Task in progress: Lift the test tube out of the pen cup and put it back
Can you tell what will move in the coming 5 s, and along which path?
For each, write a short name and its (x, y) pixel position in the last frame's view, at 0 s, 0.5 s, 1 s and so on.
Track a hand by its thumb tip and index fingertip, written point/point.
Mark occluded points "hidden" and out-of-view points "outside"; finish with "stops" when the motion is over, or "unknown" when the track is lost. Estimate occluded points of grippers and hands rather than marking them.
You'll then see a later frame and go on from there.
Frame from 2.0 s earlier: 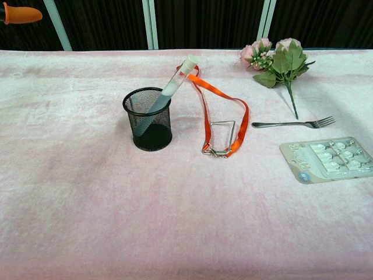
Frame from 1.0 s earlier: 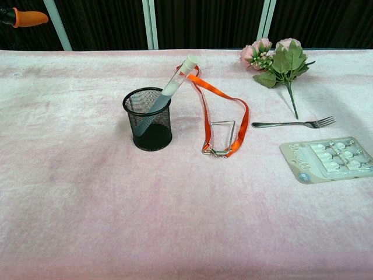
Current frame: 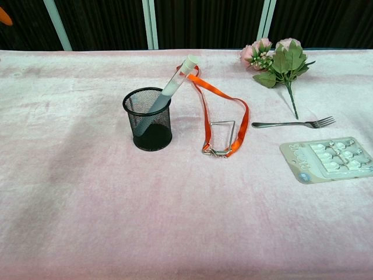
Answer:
white-capped test tube: (165, 96) (165, 96) (165, 96) (165, 96) (165, 96) (165, 96) (167, 97) (165, 96) (161, 93) (138, 54) (92, 15)
robot hand: (1, 60)/(11, 24) (74, 68)/(84, 44) (141, 80)/(147, 64) (156, 96)/(161, 81) (157, 98)/(160, 88) (160, 101)/(162, 92) (164, 106)/(166, 97) (162, 106)/(163, 99) (158, 103)/(160, 96) (132, 70)/(137, 58) (89, 27)/(95, 11)

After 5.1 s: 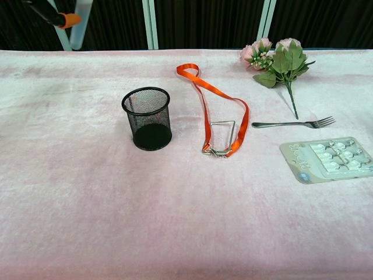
white-capped test tube: (83, 7) (69, 15) (124, 5) hidden hidden (166, 1) (234, 6) hidden (185, 9) hidden hidden
robot hand: (80, 19)/(86, 1) (59, 26)/(65, 13) outside outside outside outside outside outside (181, 0)/(189, 0) (184, 0)/(189, 0) outside

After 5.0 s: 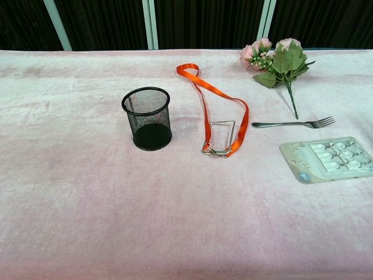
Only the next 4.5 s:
white-capped test tube: hidden hidden (157, 6) (142, 17) (143, 50) (147, 72) (149, 85) (154, 92) (163, 98) (163, 97)
robot hand: outside outside outside (139, 12)/(147, 9) (142, 62)/(146, 52) (144, 89)/(147, 76) (146, 98)/(149, 87) (149, 104)/(153, 93) (150, 105)/(155, 98) (145, 96)/(152, 88)

